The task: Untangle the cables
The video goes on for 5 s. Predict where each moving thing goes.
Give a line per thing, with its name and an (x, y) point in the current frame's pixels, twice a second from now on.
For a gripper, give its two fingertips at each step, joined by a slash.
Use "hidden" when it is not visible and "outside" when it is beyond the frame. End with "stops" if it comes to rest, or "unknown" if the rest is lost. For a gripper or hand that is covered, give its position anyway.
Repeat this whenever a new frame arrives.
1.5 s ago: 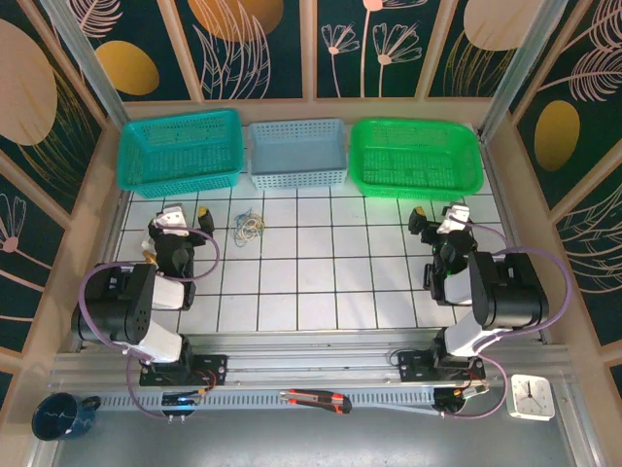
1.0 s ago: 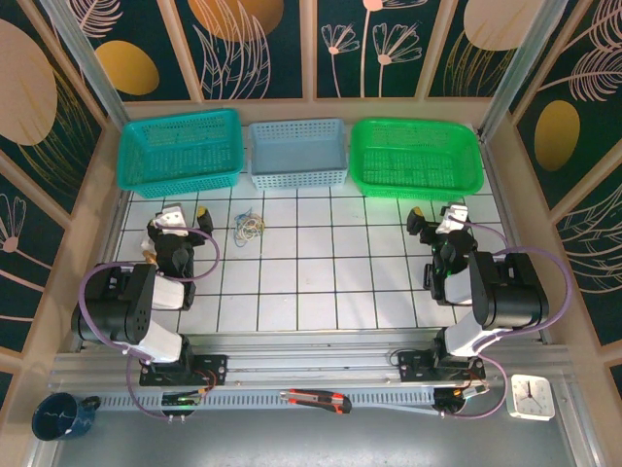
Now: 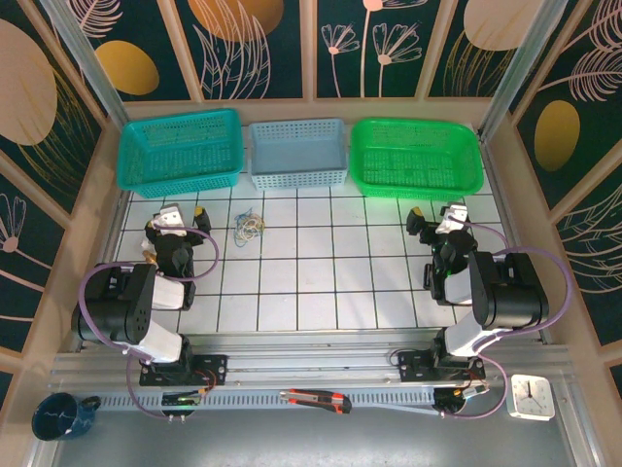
tangled cable bundle: (249, 228) (249, 228) (249, 228) (249, 228) (249, 228) (249, 228) (295, 250) (299, 249) stops
blue cable: (245, 227) (245, 227) (245, 227) (245, 227) (245, 227) (245, 227) hidden (298, 248) stops
white cable: (250, 228) (250, 228) (250, 228) (250, 228) (250, 228) (250, 228) hidden (296, 250) stops
robot's left gripper: (160, 216)/(195, 208) (156, 211)/(191, 202) (158, 184)/(192, 175) (197, 199)/(228, 193) (216, 203)/(245, 199) (251, 213)/(277, 214) (306, 232)/(326, 237) (283, 220)/(310, 218) (287, 232)/(314, 230) (313, 218)/(338, 218) (265, 210)/(291, 205)
robot's right gripper: (418, 208)/(451, 212) (424, 201)/(458, 205) (454, 156)/(484, 172) (382, 191)/(407, 200) (349, 228)/(376, 232) (351, 228)/(379, 233) (355, 223)/(383, 229) (353, 222)/(383, 229) (344, 228)/(371, 232) (345, 231)/(371, 235) (328, 227)/(348, 229)

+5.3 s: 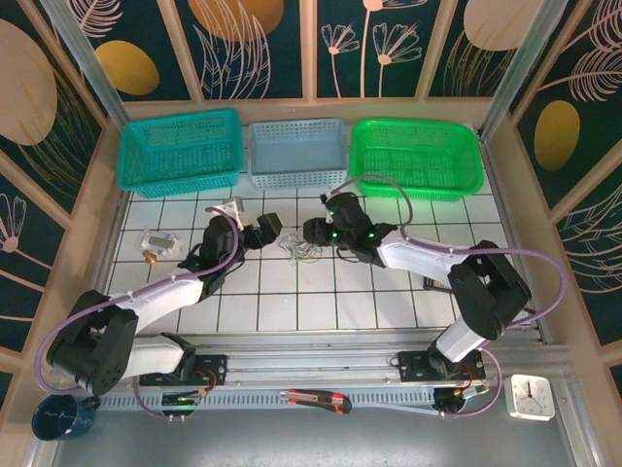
blue cable: (300, 247) (300, 247) (300, 247) (300, 247) (300, 247) (300, 247) (300, 247) (300, 247) (300, 247) (306, 242) (310, 236)
robot's left gripper: (249, 225)/(275, 216) (234, 225)/(259, 214) (224, 228)/(248, 214) (215, 230)/(237, 214) (223, 227)/(244, 213) (227, 228)/(249, 214) (228, 228)/(250, 214) (228, 228)/(250, 214) (229, 228)/(251, 214) (233, 227)/(254, 214) (246, 218)/(262, 207)
robot's right gripper: (307, 229)/(318, 229) (290, 255)/(299, 253) (275, 230)/(286, 227) (296, 227)/(307, 225) (306, 236)/(320, 233) (304, 237)/(318, 235) (301, 234)/(315, 232) (301, 235)/(314, 233) (310, 237)/(310, 237) (313, 211)/(314, 211) (311, 210)/(311, 210)

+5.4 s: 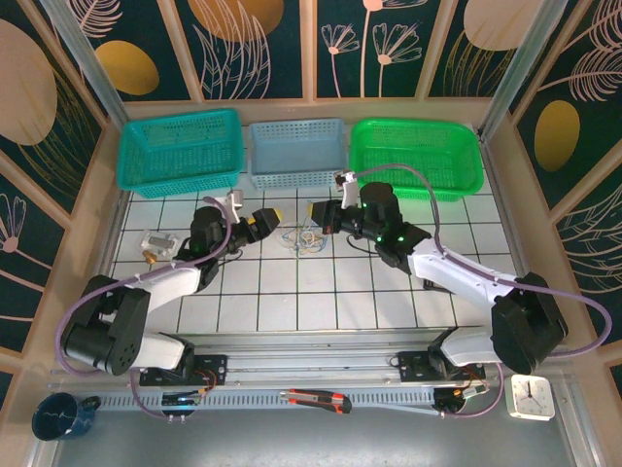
tangled cable bundle: (305, 240) (306, 242) (309, 244) (310, 247) (309, 254) stops
white cable: (301, 238) (303, 241) (306, 243) (309, 247) (309, 255) stops
robot's left gripper: (265, 220)/(279, 213) (277, 215)/(292, 213) (289, 218)/(304, 218) (299, 224)/(312, 223) (300, 227)/(307, 227) (285, 217)/(303, 217) (283, 219)/(300, 222) (296, 231)/(313, 234) (311, 230)/(311, 230) (309, 225)/(309, 225) (308, 225)/(308, 225)
robot's right gripper: (310, 207)/(310, 207) (309, 208)/(309, 208) (309, 213)/(309, 213) (307, 215)/(307, 214) (316, 204)/(316, 204) (326, 206)/(327, 206) (329, 206)/(330, 206) (329, 208)/(330, 208) (327, 210)/(329, 210) (322, 223)/(335, 222) (321, 242)/(335, 242)

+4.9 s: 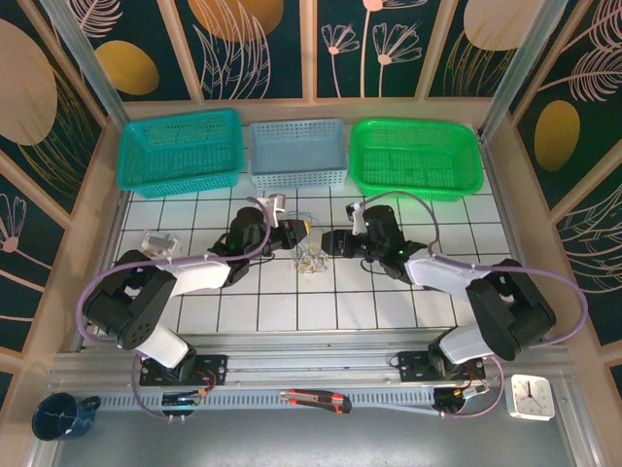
tangled cable bundle: (310, 258) (311, 257) (322, 246) (323, 248) (324, 248) (323, 250) stops
blue cable: (308, 237) (310, 239) (324, 236) (326, 238) (328, 236) (328, 207) (336, 175) (351, 151) (356, 137) (379, 88) (396, 81)
white cable: (309, 258) (310, 258) (321, 247) stops
robot's left gripper: (308, 225)/(308, 225) (306, 227)/(306, 227) (293, 234)/(304, 232) (273, 232)/(297, 235) (310, 220)/(331, 234) (316, 232)/(326, 237) (311, 243)/(320, 247) (310, 247)/(318, 251) (308, 246)/(318, 250) (308, 246)/(318, 251) (300, 232)/(324, 242)
robot's right gripper: (322, 240)/(335, 240) (325, 238)/(325, 238) (326, 188)/(326, 188) (325, 194)/(325, 194) (317, 192)/(317, 192) (316, 142)/(316, 142) (365, 71)/(365, 71) (400, 25)/(400, 25) (390, 31)/(390, 31) outside (434, 10)/(434, 10)

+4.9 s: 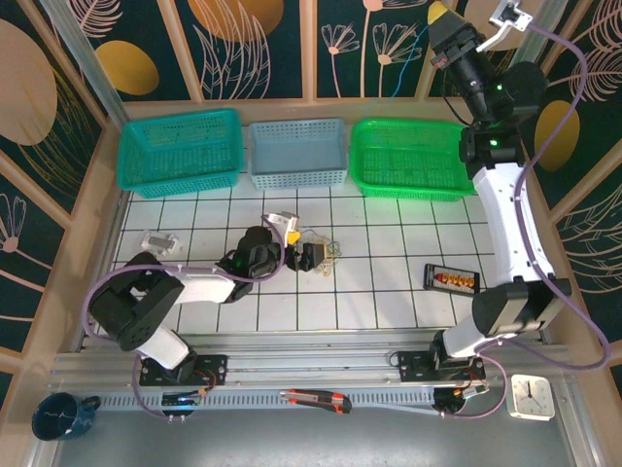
blue cable: (400, 83) (388, 88) (393, 115) (386, 150) (382, 160) stops
white cable: (321, 251) (321, 251) (321, 251) (321, 251) (321, 251) (321, 251) (321, 251) (321, 251) (319, 246) (315, 236) (315, 235)
robot's left gripper: (300, 235)/(324, 245) (298, 218)/(324, 227) (301, 206)/(328, 214) (302, 203)/(329, 210) (283, 213)/(308, 211) (272, 225)/(296, 220) (271, 225)/(294, 220) (271, 225)/(294, 220) (271, 229)/(295, 225) (268, 234)/(294, 237) (282, 225)/(305, 236)
robot's right gripper: (435, 6)/(435, 6) (430, 18)/(430, 18) (421, 66)/(421, 66) (404, 106)/(419, 117) (388, 121)/(404, 129) (334, 202)/(349, 205) (329, 226)/(343, 230) (325, 223)/(332, 226) (323, 212)/(323, 212) (309, 187)/(309, 187) (307, 191)/(307, 191)

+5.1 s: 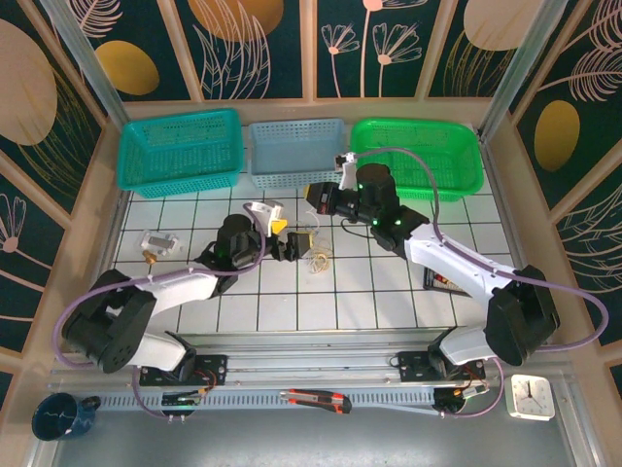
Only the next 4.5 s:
white cable: (315, 235) (311, 229) (305, 190) (320, 172) (335, 154) (342, 152) (331, 174) (314, 180) (307, 161) (325, 140)
robot's left gripper: (287, 223)/(310, 234) (310, 221)/(327, 231) (306, 239)/(318, 244) (304, 249)/(314, 253) (302, 253)/(312, 258) (300, 253)/(314, 259) (297, 235)/(317, 247) (309, 216)/(330, 228) (313, 225)/(326, 231) (307, 249)/(310, 250)
robot's right gripper: (305, 191)/(305, 191) (300, 167)/(300, 167) (304, 107)/(304, 107) (337, 59)/(337, 59) outside (378, 9)/(378, 9) (340, 55)/(340, 55) (308, 68)/(308, 68) (292, 44)/(292, 44) outside

